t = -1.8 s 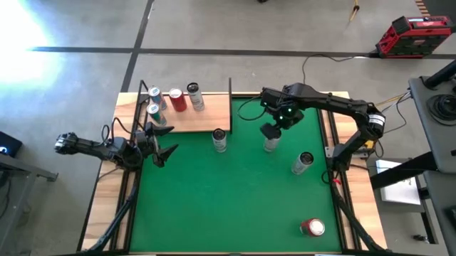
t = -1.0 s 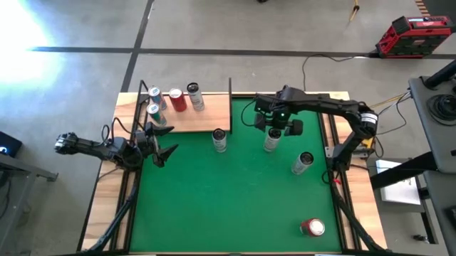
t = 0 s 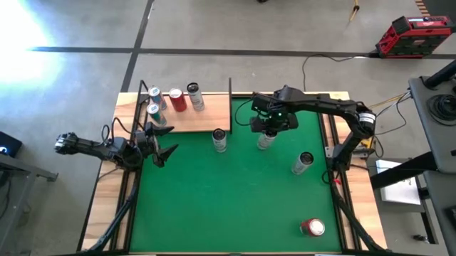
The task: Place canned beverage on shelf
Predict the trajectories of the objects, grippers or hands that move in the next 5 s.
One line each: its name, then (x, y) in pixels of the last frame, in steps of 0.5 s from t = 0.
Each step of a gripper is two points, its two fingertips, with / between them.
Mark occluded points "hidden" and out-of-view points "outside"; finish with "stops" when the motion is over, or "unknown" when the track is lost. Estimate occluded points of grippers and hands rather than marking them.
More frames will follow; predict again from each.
tall silver can with black top: (267, 138) (263, 137) (258, 135) (254, 134) (253, 134) (253, 135) (251, 136) (247, 137) stops
robot's right gripper: (260, 132)/(270, 132) (254, 133)/(263, 129) (247, 133)/(256, 128) (245, 131)/(254, 126) (244, 132)/(254, 127) (244, 133)/(254, 128) (242, 133)/(252, 129) (238, 134)/(247, 130) stops

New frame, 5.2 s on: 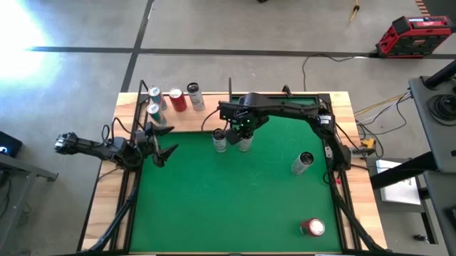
robot's right gripper: (237, 137)/(246, 131) (237, 138)/(246, 131) (237, 138)/(245, 131) (232, 136)/(240, 130) (235, 136)/(243, 130) (236, 137)/(245, 130) (236, 137)/(245, 130) (235, 137)/(246, 128) (235, 139)/(248, 128) (239, 142)/(255, 134) (237, 146)/(256, 140)

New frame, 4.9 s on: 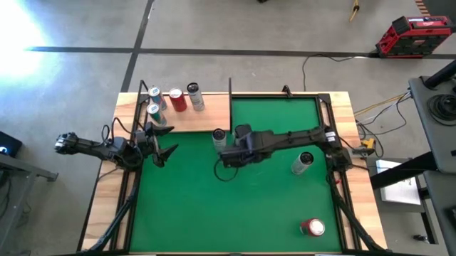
robot's right gripper: (237, 145)/(255, 139) (234, 154)/(253, 149) (234, 150)/(252, 146) (234, 149)/(252, 147) (233, 153)/(251, 150) (234, 158)/(251, 155) (233, 160)/(250, 157) (222, 168)/(238, 161) (215, 163)/(231, 155) (223, 173)/(240, 167) (246, 187)/(266, 190)

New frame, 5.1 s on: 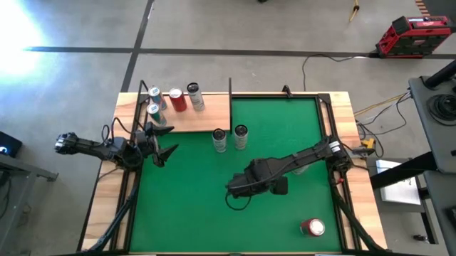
robot's right gripper: (248, 189)/(268, 192) (266, 201)/(287, 209) (296, 224)/(317, 238) (305, 228)/(325, 243) (312, 229)/(333, 243) (310, 226)/(331, 238) (305, 227)/(327, 235) (306, 233)/(321, 238) (285, 224)/(300, 228) (260, 196)/(274, 196) (243, 180)/(253, 172)

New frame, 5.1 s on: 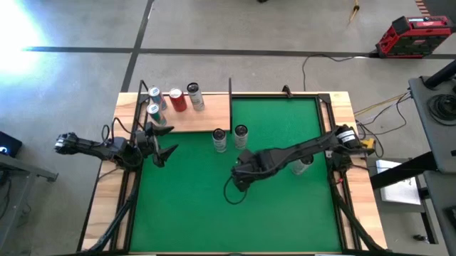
red soda can: hidden hidden hidden (237, 176) (238, 175) (237, 170) (234, 167) (232, 166) (232, 166) hidden hidden
robot's right gripper: (241, 177)/(251, 169) (233, 176)/(238, 162) (231, 181)/(226, 166) (228, 180)/(219, 167) (237, 182)/(223, 174) (237, 175)/(223, 169) (235, 171)/(222, 165) (233, 171)/(220, 164) (234, 174)/(219, 164) (217, 168)/(212, 149) (223, 146)/(242, 136)

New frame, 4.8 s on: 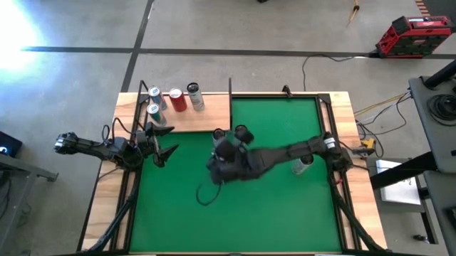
tall silver can with black top: (302, 163) (302, 163) (302, 163) hidden (302, 163) (302, 163) (301, 163) (301, 162) hidden (283, 156) (260, 164)
robot's right gripper: (214, 143)/(230, 129) (233, 154)/(252, 147) (244, 164)/(262, 161) (270, 156)/(289, 154) (293, 159)/(311, 160) (297, 163)/(316, 167) (295, 161)/(314, 166) (292, 162)/(310, 166) (294, 164)/(305, 166) (281, 160)/(290, 157) (252, 170)/(257, 160)

